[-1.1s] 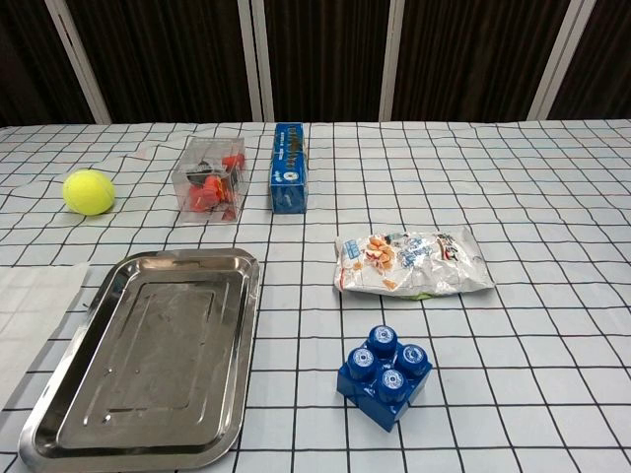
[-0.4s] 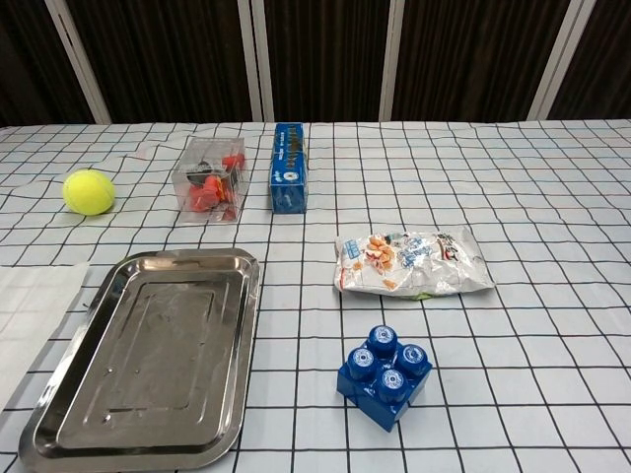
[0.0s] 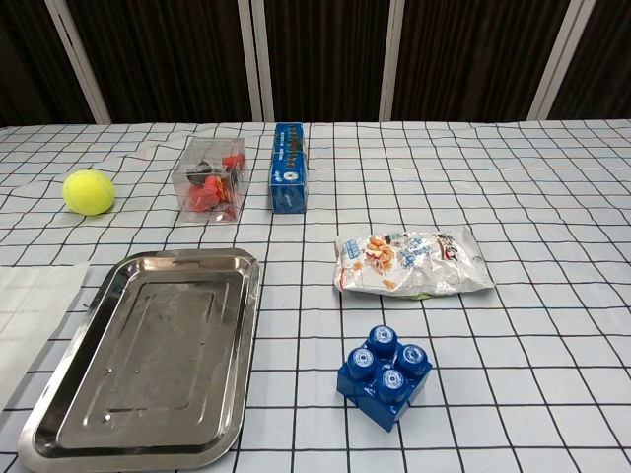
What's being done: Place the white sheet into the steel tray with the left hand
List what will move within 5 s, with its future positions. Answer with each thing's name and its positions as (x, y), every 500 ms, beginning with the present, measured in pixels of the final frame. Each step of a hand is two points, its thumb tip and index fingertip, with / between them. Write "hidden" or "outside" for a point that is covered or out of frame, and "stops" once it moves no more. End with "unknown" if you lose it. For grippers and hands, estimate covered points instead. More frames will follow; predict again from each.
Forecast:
white paper sheet: (20, 325) (20, 325) (21, 326) (24, 324) (38, 299) (101, 248) (155, 341) (157, 346) (176, 353) (176, 353) (170, 353)
left robot hand: outside outside outside outside outside (57, 199)/(65, 192) (85, 328)/(91, 327) (91, 354)/(99, 353) (113, 372)/(122, 374) (108, 372)/(132, 367) (75, 378)/(164, 325)

